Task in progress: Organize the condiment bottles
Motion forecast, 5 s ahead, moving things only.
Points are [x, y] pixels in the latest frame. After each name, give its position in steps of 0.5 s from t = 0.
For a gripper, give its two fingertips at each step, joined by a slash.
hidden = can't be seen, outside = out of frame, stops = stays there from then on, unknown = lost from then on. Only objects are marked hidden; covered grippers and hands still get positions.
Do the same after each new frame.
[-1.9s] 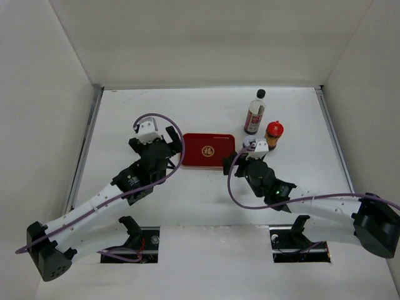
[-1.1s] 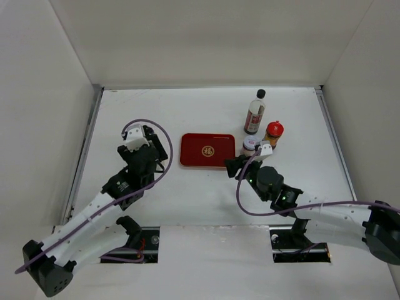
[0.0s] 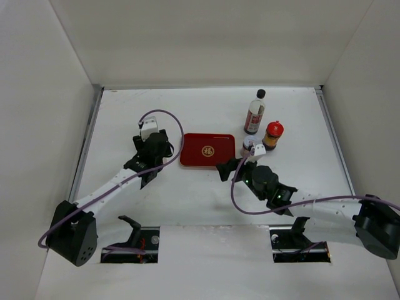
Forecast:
white shaker with black cap: hidden [149, 137] [149, 137] [149, 137] hidden hidden hidden hidden [190, 152] [210, 146] [210, 137]
robot's left gripper: [147, 147]/[162, 144] [164, 130]/[180, 129] [182, 129]/[197, 129] [183, 126]/[199, 126] [169, 118]/[190, 116] [140, 136]/[159, 130] [139, 138]/[153, 132] [139, 135]/[152, 131] [158, 134]/[173, 133] [199, 140]/[213, 143] [205, 131]/[219, 134]
robot's right gripper: [217, 163]/[233, 159] [226, 158]/[240, 156] [226, 157]/[240, 156] [225, 159]/[239, 157] [225, 159]/[239, 157] [224, 160]/[239, 158] [223, 160]/[238, 158] [222, 162]/[237, 160] [224, 159]/[239, 157] [239, 151]/[254, 153] [241, 150]/[255, 153]

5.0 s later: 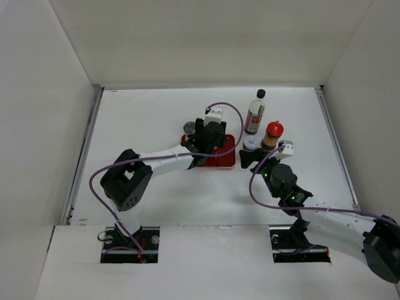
small jar with white lid: [249, 146] [249, 146] [249, 146] [249, 146] [249, 146] [249, 146] [249, 146] hidden [227, 138] stops
robot's left gripper: [205, 131]/[218, 134] [204, 129]/[217, 131] [202, 127]/[218, 129] [205, 122]/[225, 125] [185, 109]/[190, 109] [146, 148]/[150, 146] [144, 151]/[156, 143] stops
robot's right gripper: [241, 150]/[255, 153] [240, 151]/[255, 153] [240, 150]/[255, 153] [245, 150]/[252, 151] [251, 143]/[252, 143] [247, 136]/[267, 140] [244, 142]/[261, 144] [233, 132]/[247, 132] [220, 134]/[235, 134] [227, 121]/[247, 123] [271, 120]/[291, 129]

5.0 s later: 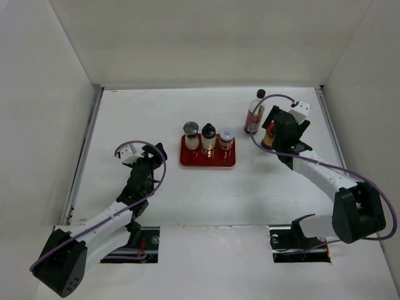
sauce jar with red lid: [273, 136] [273, 136] [259, 144] [218, 147] [196, 150] stops
tall clear bottle with red label: [255, 112] [255, 112] [255, 112] [255, 112] [255, 112] [255, 112] [255, 112] [255, 112] [256, 113] [259, 121] [229, 139]
robot's right gripper: [272, 118]/[291, 127] [265, 129]/[281, 134] [249, 140]/[265, 142] [192, 143]/[208, 139] [187, 148]/[203, 143] [195, 130]/[214, 125] [260, 81]/[281, 84] [253, 91]/[272, 92] [257, 93]/[264, 94] [264, 100]/[272, 101] [226, 119]/[234, 117]

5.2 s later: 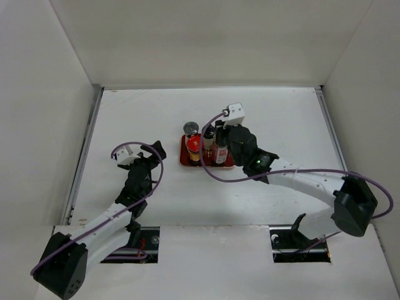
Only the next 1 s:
robot's right gripper: [216, 125]/[224, 123] [208, 123]/[222, 119] [222, 117]/[245, 115]

